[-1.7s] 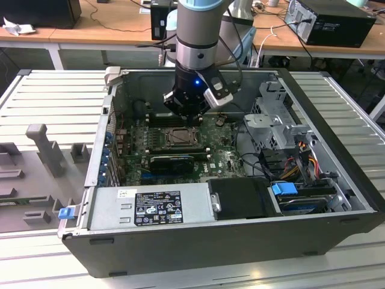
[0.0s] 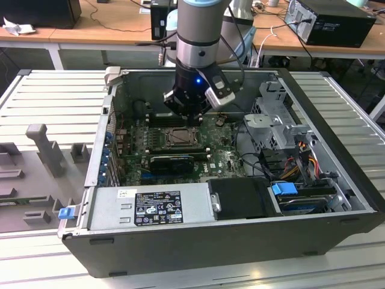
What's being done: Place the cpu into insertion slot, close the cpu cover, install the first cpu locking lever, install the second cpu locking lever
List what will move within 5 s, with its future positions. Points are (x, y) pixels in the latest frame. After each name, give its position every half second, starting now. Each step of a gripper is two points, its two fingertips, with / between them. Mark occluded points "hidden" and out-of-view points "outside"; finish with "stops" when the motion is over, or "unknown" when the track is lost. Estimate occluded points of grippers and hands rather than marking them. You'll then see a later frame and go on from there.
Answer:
gripper: (189, 127)/(189, 127) (189, 128)/(189, 128) (190, 128)/(189, 128) (190, 129)/(189, 129) (189, 131)/(189, 131) (189, 136)/(189, 136) (186, 139)/(186, 139) (185, 138)/(185, 138) (185, 140)/(185, 140) (185, 141)/(185, 141) (184, 143)/(184, 143)

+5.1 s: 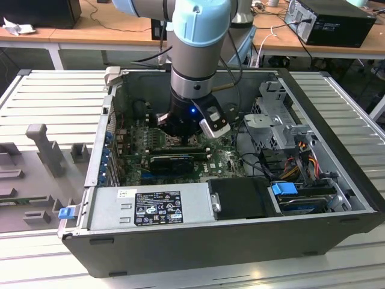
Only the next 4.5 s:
gripper: (184, 144)/(184, 144) (180, 145)/(179, 145) (174, 145)/(174, 145) (171, 146)/(170, 146) (168, 148)/(167, 148) (166, 148)/(166, 148) (166, 148)/(165, 148) (164, 147)/(163, 147) (164, 147)/(163, 147) (163, 143)/(163, 143)

